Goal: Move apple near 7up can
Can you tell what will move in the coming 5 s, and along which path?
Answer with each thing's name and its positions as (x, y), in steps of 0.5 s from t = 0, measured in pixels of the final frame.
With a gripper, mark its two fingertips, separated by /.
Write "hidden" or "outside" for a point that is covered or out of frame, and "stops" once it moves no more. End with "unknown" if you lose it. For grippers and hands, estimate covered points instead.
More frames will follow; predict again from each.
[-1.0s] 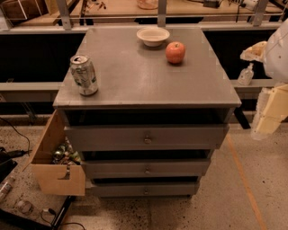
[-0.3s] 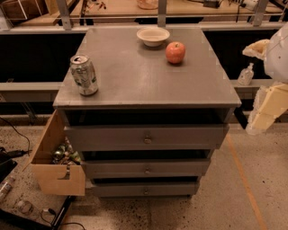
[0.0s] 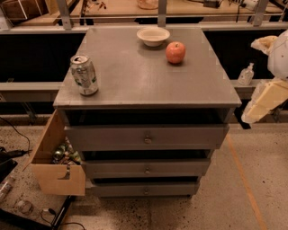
robot gripper: (245, 119)/(252, 45) (237, 100)/(259, 34) (227, 83)/(257, 24) (202, 78)/(233, 33) (177, 71)/(209, 40) (170, 67)/(201, 44) (164, 64)/(195, 45) (161, 58)/(186, 44) (162, 53)/(176, 44) (162, 53)/(174, 43) (161, 51)/(173, 40)

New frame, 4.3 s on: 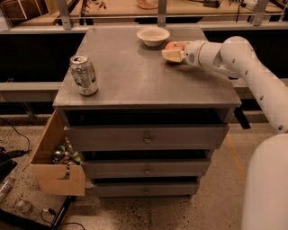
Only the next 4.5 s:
red apple: (175, 52) (173, 49) (172, 46) (168, 49) (158, 61) (148, 73) (139, 79) (132, 81) (129, 81) (128, 81)
robot gripper: (163, 53)/(174, 44) (161, 52)/(173, 41) (160, 50)/(172, 37) (155, 54)/(168, 39) (145, 66)/(157, 51) (136, 79)/(147, 63) (128, 85)/(138, 68) (120, 87)/(131, 70) (118, 88)/(128, 71) (117, 88)/(128, 71)

